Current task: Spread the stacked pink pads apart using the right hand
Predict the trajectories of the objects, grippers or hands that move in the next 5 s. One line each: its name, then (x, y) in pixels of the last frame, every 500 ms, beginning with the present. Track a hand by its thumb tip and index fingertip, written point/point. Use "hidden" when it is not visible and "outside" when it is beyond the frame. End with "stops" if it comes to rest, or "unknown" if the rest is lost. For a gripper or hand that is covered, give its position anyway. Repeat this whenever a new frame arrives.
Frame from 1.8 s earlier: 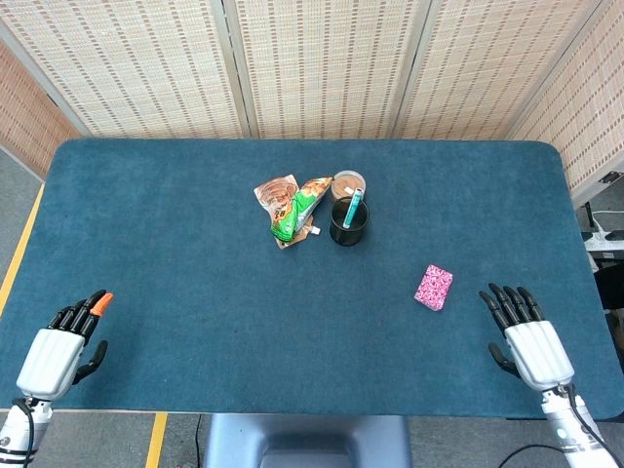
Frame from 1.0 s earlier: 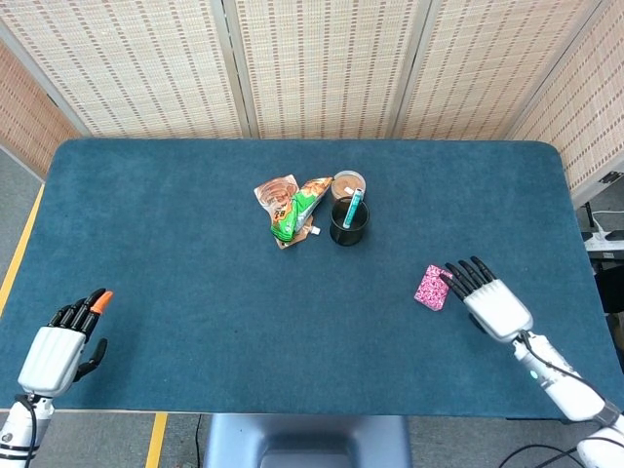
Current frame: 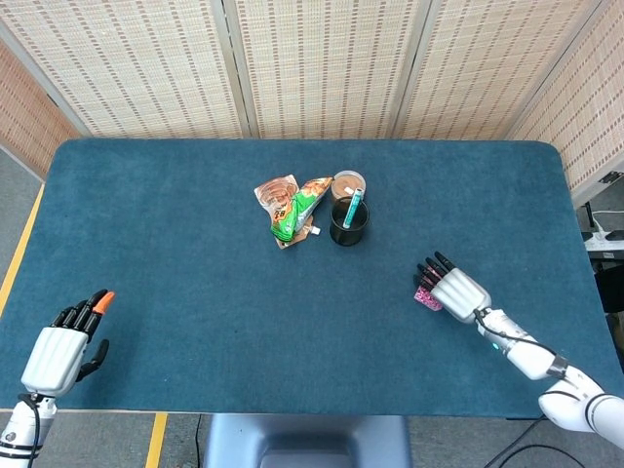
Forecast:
pink patterned pad: (434, 288) (434, 288) (434, 288) (434, 288) (433, 289) (428, 288) (407, 291) (388, 296) stops
right robot hand: (429, 294)/(415, 276) (429, 293)/(416, 273) (429, 292)/(417, 272) (428, 292)/(417, 271) (427, 291)/(415, 271) (421, 290)/(409, 271) (401, 293)/(387, 276) (381, 298)/(366, 282) (389, 298)/(369, 275) (423, 295)/(401, 268) (441, 296)/(422, 271)

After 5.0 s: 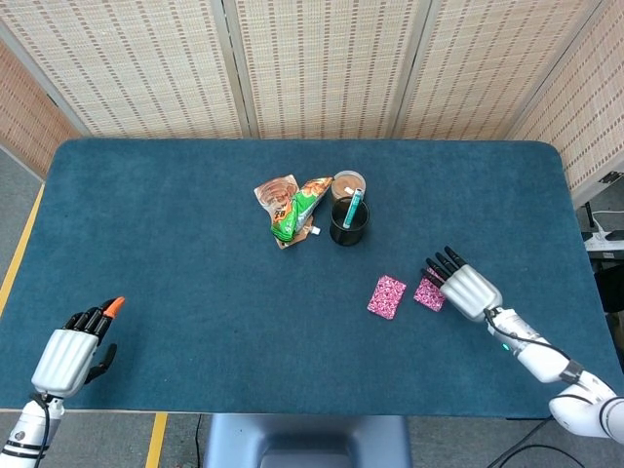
pink patterned pad: (434, 290) (434, 290) (434, 290) (434, 290) (433, 290) (430, 292) (422, 308) (419, 311) (415, 320) (411, 331) (408, 347)
right robot hand: (441, 296)/(422, 271) (431, 293)/(417, 274) (429, 292)/(416, 273) (428, 292)/(415, 271) (427, 292)/(415, 270) (427, 290)/(415, 269) (426, 293)/(414, 273) (423, 296)/(410, 276) (418, 306)/(403, 284) (413, 317)/(397, 294) (410, 333)/(391, 310)

